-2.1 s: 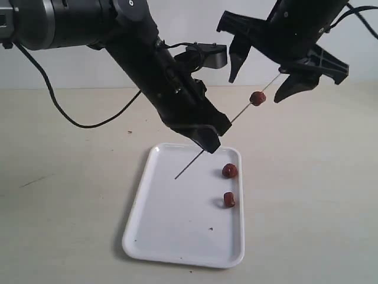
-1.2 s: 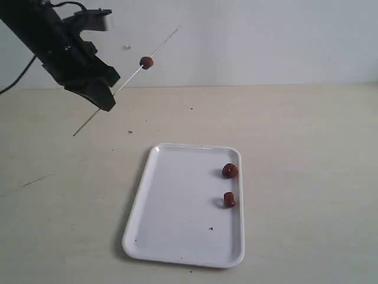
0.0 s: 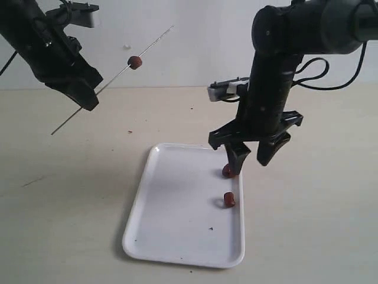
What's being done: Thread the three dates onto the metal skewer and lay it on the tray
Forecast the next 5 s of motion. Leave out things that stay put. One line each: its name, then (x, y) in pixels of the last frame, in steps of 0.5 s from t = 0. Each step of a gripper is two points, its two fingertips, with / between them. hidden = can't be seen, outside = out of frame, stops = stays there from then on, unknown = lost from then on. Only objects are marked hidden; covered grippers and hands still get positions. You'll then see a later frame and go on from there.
metal skewer: (113, 80) (113, 80) (113, 80) (115, 79) (117, 78) (118, 76) (118, 75) stops
red date: (135, 62) (135, 62) (135, 62) (137, 61) (139, 59) (139, 58) (139, 57) stops
red date: (229, 199) (229, 199) (229, 199) (229, 199) (218, 202) (218, 204) (229, 205) (223, 203) stops
robot's left gripper: (93, 106)/(94, 107) (93, 106)/(94, 107) (94, 106)/(95, 107) (96, 106)/(97, 106) (99, 105)/(100, 106) (100, 103)/(101, 104) (100, 103)/(101, 103) (100, 102)/(101, 103) (101, 102)/(102, 103) (101, 101)/(102, 102) (102, 99)/(103, 100)
robot's right gripper: (233, 173)/(261, 163) (234, 183)/(251, 167) (242, 192)/(256, 175) (212, 189)/(221, 187) (222, 205)/(233, 203) (202, 203)/(213, 202) (212, 192)/(222, 190) (219, 186)/(237, 181) (211, 196)/(230, 185) (215, 199)/(233, 186) (210, 209)/(231, 191)

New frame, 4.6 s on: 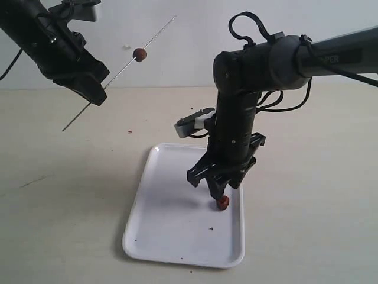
metal skewer: (119, 73) (120, 73) (120, 72) (120, 72) (120, 72) (115, 71) (107, 70) (98, 68) (95, 66) (84, 66) (90, 84)
red date: (139, 54) (140, 54) (140, 53) (140, 53) (140, 53) (136, 52) (128, 50) (120, 48) (121, 43) (115, 38) (119, 62)
robot's left gripper: (101, 101)/(102, 102) (102, 99)/(103, 100) (102, 99)/(103, 100) (102, 99)/(103, 100) (102, 99)/(103, 100) (102, 99)/(103, 100) (84, 95)/(85, 95) (77, 99)/(78, 99) (72, 96)/(73, 97) (66, 98)/(67, 98) (60, 109)/(60, 110)
robot's right gripper: (215, 199)/(233, 187) (208, 209)/(228, 191) (214, 212)/(233, 195) (219, 215)/(233, 202) (220, 216)/(232, 204) (220, 214)/(231, 204) (211, 175)/(225, 167) (248, 113)/(266, 105) (245, 88)/(266, 84) (239, 71)/(261, 69) (236, 49)/(256, 53)

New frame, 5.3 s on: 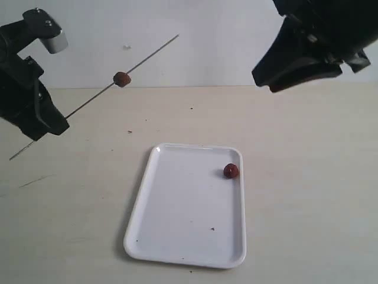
metal skewer: (94, 97) (113, 113) (127, 128) (137, 142) (151, 148) (162, 142) (160, 140) (158, 146) (159, 146) (165, 144) (176, 144)
red date: (122, 79) (133, 104) (144, 122) (154, 137) (165, 145) (172, 140) (169, 137) (168, 143) (169, 142) (174, 142) (184, 141)
robot's left gripper: (64, 130)/(65, 131) (68, 138)/(68, 139) (88, 169)/(88, 171) (107, 167)/(107, 169) (113, 175)/(112, 177) (123, 167)/(123, 169) (116, 160)/(116, 161) (119, 172)/(119, 173) (123, 172)/(123, 173) (128, 175)/(128, 176) (137, 170)/(137, 171)
robot's right gripper: (253, 82)/(268, 89) (254, 124)/(263, 132) (243, 122)/(250, 132) (243, 118)/(250, 130) (252, 113)/(262, 126) (237, 121)/(247, 134) (233, 99)/(243, 114) (233, 94)/(243, 109) (237, 102)/(248, 118) (234, 97)/(245, 114) (234, 97)/(244, 114)

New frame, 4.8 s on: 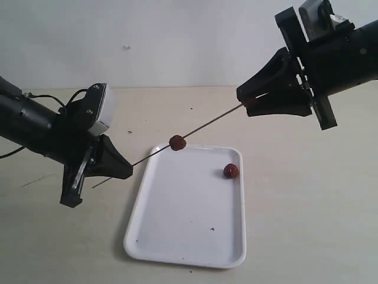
metal skewer: (169, 145) (186, 142) (192, 134) (192, 136) (192, 138) (185, 134) (166, 114) (141, 103) (119, 98) (112, 116) (109, 122)
red date: (178, 143) (194, 140) (200, 131) (200, 134) (200, 136) (190, 133) (165, 117) (138, 111) (115, 110) (111, 121) (110, 125)
red date: (250, 102) (251, 104) (250, 104) (247, 110) (243, 116) (230, 113) (201, 89) (172, 68) (148, 55) (145, 71) (144, 76)
robot's left gripper: (132, 176)/(132, 177) (149, 172)/(149, 173) (155, 162)/(154, 163) (156, 164)/(156, 166) (158, 165)/(158, 166) (144, 162)/(144, 164) (130, 157)/(130, 158) (125, 133)/(125, 134) (101, 154)/(101, 155) (93, 167)/(93, 167) (93, 166)/(93, 166)
robot's right gripper: (234, 97)/(244, 114) (235, 100)/(245, 116) (235, 100)/(245, 116) (218, 106)/(238, 133) (217, 103)/(239, 133) (224, 91)/(245, 123) (299, 25)/(311, 64) (281, 94)/(296, 109) (253, 160)/(276, 160) (242, 156)/(259, 144) (239, 165)/(255, 154)

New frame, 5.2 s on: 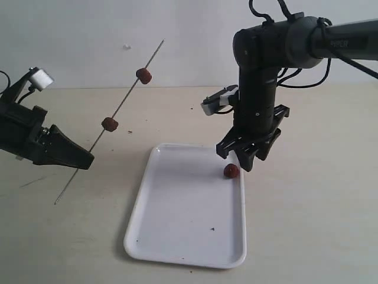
metal skewer: (109, 122) (109, 121) (110, 119) (110, 118) (110, 118) (110, 120) (110, 129) (109, 138) (108, 143) (107, 145) (105, 148)
red date: (110, 124) (109, 124) (110, 122) (109, 122) (109, 123) (107, 126) (104, 138) (100, 150) (96, 155) (93, 159) (90, 162)
red date: (144, 76) (144, 75) (143, 72) (143, 71) (143, 71) (143, 74) (146, 90) (149, 105) (146, 113) (143, 118) (139, 124)
red date: (231, 171) (231, 171) (220, 174) (216, 175) (220, 176) (227, 168) (244, 126) (262, 85) (293, 77) (282, 76) (271, 75)
robot's left gripper: (93, 165)/(94, 166) (94, 164)/(94, 165) (95, 162)/(95, 163) (95, 162)/(96, 162) (96, 161)/(96, 162) (96, 161)/(96, 162) (94, 163)/(94, 164) (82, 178)/(82, 179) (81, 179)/(80, 180) (78, 181)/(78, 182) (76, 183)/(76, 184)
robot's right gripper: (246, 170)/(262, 159) (244, 172)/(260, 161) (231, 173)/(247, 163) (208, 174)/(227, 165) (213, 182)/(232, 172) (216, 181)/(227, 176) (198, 134)/(210, 132) (247, 82)/(261, 85) (294, 55)/(310, 58) (266, 82)/(279, 88) (256, 67)/(263, 80)

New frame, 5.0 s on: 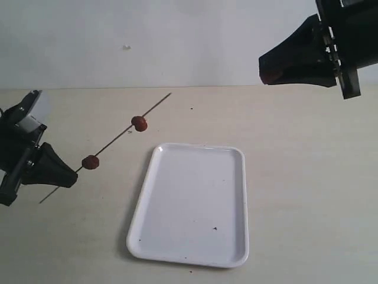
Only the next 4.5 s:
metal skewer: (105, 148) (98, 152) (95, 143) (101, 147) (113, 153) (117, 150) (118, 145) (120, 141) (122, 138) (123, 135)
red date: (90, 162) (81, 166) (74, 156) (76, 163) (86, 168) (89, 166) (90, 164) (91, 161) (92, 160) (93, 158)
red date: (139, 124) (135, 129) (131, 127) (135, 132) (148, 141) (151, 137) (152, 131) (153, 125) (154, 122) (155, 120)
red date: (271, 75) (247, 92) (236, 101) (201, 100) (200, 93) (199, 93) (197, 96) (198, 95) (200, 92) (203, 88)
robot's left gripper: (76, 183)/(76, 184) (73, 184)/(73, 185) (61, 172)/(61, 173) (62, 180)/(62, 181) (75, 184)/(74, 185) (80, 178)/(80, 179) (82, 176)/(82, 177) (82, 177)/(82, 178) (84, 175)/(83, 177) (85, 173)/(85, 174)
robot's right gripper: (256, 67)/(263, 80) (245, 87)/(253, 98) (223, 93)/(230, 106) (185, 85)/(193, 101) (184, 81)/(192, 98) (186, 94)/(195, 109) (185, 95)/(195, 110) (194, 79)/(202, 95) (199, 84)/(208, 99) (193, 74)/(201, 91)

